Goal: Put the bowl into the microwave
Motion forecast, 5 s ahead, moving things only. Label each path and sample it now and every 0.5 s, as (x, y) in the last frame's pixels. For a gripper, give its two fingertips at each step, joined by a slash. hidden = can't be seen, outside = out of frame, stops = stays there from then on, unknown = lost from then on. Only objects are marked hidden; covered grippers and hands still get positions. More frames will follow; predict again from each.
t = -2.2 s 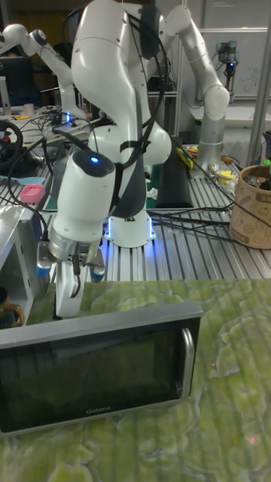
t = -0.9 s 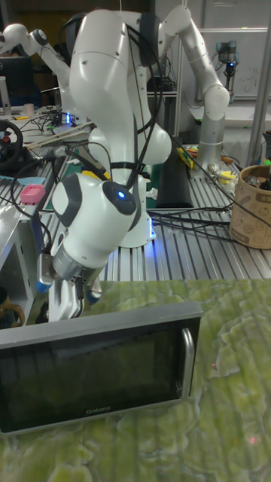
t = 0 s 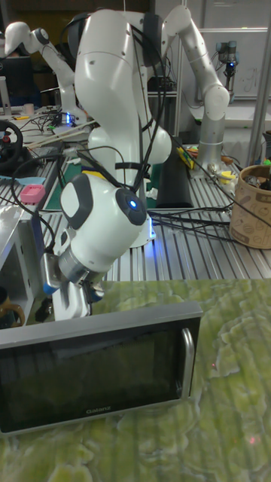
robot gripper: (38, 317)/(39, 320) (35, 318)/(36, 320) (34, 318)/(36, 320) (34, 317)/(35, 320) (31, 316)/(33, 318) (27, 313)/(29, 316) (23, 311)/(25, 313) (16, 311)/(17, 314) (20, 310)/(22, 313) (21, 314)/(23, 317) (22, 317)/(23, 319)

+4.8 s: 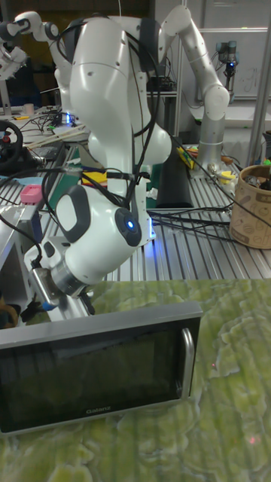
robot gripper: (22, 316)/(24, 319) (21, 319)/(22, 321) (17, 321)/(19, 323) (14, 321)/(16, 323) (14, 319)/(16, 322) (14, 318)/(16, 320) (16, 318)/(18, 320) (18, 318)/(20, 321) (21, 318)/(23, 321) (20, 316)/(22, 319) (19, 314)/(21, 317)

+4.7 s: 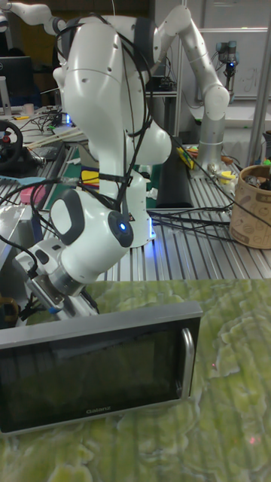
robot gripper: (19, 315)/(22, 318) (19, 314)/(21, 317) (18, 312)/(20, 315) (18, 311)/(20, 314) (21, 311)/(23, 314) (24, 310)/(26, 313) (30, 310)/(32, 313) (42, 309)/(45, 312) (41, 311)/(44, 313) (41, 312)/(42, 314) (33, 315)/(34, 317)

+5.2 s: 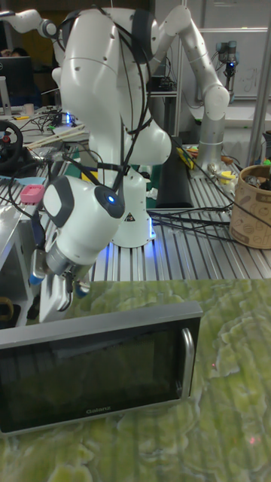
robot gripper: (30, 316)/(30, 318) (27, 316)/(27, 319) (25, 316)/(25, 319) (24, 316)/(24, 319) (24, 316)/(24, 319) (22, 316)/(22, 319) (21, 316)/(21, 319) (19, 316)/(18, 319) (15, 316)/(14, 319) (13, 315)/(12, 318) (11, 315)/(10, 317)

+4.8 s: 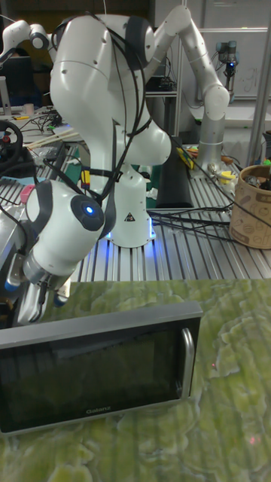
robot gripper: (11, 315)/(11, 318) (11, 314)/(10, 316) (11, 313)/(11, 316) (14, 313)/(14, 315) (22, 311)/(21, 314) (29, 310)/(29, 312) (24, 309)/(24, 312) (16, 309)/(16, 312) (12, 308)/(12, 311) (10, 306)/(10, 309) (7, 304)/(6, 307)

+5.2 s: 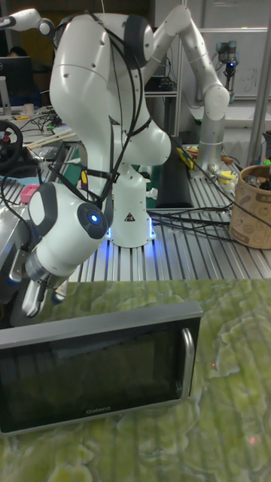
robot gripper: (6, 304)/(5, 306) (18, 301)/(18, 303) (31, 297)/(31, 300) (41, 295)/(41, 297) (45, 294)/(45, 297) (48, 294)/(49, 296) (50, 294)/(51, 296) (50, 294)/(52, 296) stops

